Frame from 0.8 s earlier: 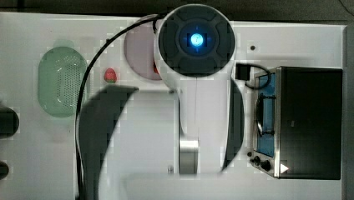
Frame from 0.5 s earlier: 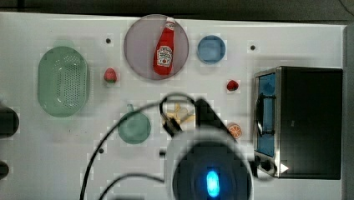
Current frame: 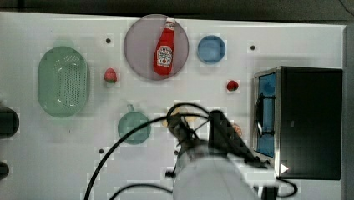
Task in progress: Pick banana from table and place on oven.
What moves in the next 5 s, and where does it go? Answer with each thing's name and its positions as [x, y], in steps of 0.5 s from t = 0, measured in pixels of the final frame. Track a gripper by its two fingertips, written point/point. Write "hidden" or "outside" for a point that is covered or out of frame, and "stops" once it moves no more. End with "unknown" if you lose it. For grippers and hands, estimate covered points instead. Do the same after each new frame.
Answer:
peeled toy banana: [179, 117] [179, 117] [179, 117] hidden hidden hidden hidden hidden [267, 113] hidden hidden
gripper: [206, 157]/[183, 123] [197, 138]/[180, 114] [191, 131]/[176, 110] [183, 129]/[169, 111] [181, 131]/[170, 117] [180, 122]/[175, 115] [182, 108]/[175, 100] [215, 109]/[207, 95] [311, 119]/[304, 106] [326, 146]/[316, 135] [320, 136]/[298, 115]

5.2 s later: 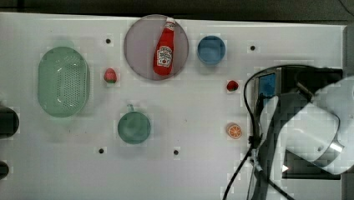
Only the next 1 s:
gripper: [319, 122]/[295, 103] [263, 114]/[238, 88] [201, 128]/[177, 92]

